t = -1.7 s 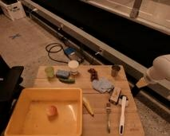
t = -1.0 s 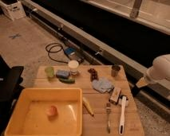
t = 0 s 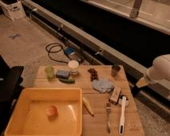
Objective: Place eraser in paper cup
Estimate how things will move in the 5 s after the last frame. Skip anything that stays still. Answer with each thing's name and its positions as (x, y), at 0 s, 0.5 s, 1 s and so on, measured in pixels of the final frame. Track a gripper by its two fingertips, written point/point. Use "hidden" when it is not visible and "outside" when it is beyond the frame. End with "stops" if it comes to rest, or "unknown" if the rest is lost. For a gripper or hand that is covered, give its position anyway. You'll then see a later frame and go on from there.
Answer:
robot's right gripper: (138, 86)/(150, 78) (138, 86)/(150, 78) (134, 86)/(145, 77) (120, 87)/(130, 77) (116, 89)/(125, 79) (115, 90)/(124, 80) (113, 92)/(122, 83) (111, 92)/(121, 86) (111, 94)/(121, 88) (111, 94)/(121, 88) (112, 94)/(123, 89)

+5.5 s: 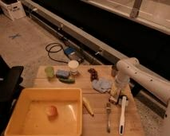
tan and black board eraser: (115, 96) (114, 95) (114, 94) (115, 93) (117, 89) (118, 81) (111, 73) (93, 67) (85, 66) (80, 65) (79, 63)
robot's right gripper: (111, 94)/(122, 90) (110, 95)/(121, 92) (109, 96)/(119, 93) (113, 95)/(116, 94) (116, 93)/(116, 93) (119, 85)/(120, 84) (110, 74)/(111, 73) (92, 69)/(93, 68) (77, 67)/(78, 66) (78, 67)/(78, 66) (80, 66)/(81, 65)

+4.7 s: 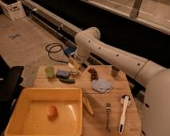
tan and black board eraser: (78, 65) (79, 62) (76, 60) (72, 57) (70, 56) (69, 56) (69, 55) (68, 56) (68, 57) (68, 58) (69, 59)
robot's right gripper: (78, 67)/(79, 66) (80, 65)/(80, 64) (78, 62)/(78, 61) (73, 59)/(74, 58) (70, 58)/(70, 57) (70, 58)/(70, 57) (68, 57)/(69, 57) (68, 57)/(68, 57) (67, 59)/(68, 58) (68, 60)/(68, 60) (69, 60)/(69, 60)

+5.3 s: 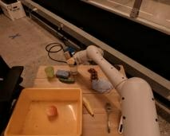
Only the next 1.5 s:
tan and black board eraser: (70, 59) (70, 60) (71, 62) hidden
robot's right gripper: (69, 61)/(70, 60) (66, 65)/(72, 59) (66, 66)/(74, 59) (67, 65)/(75, 58)

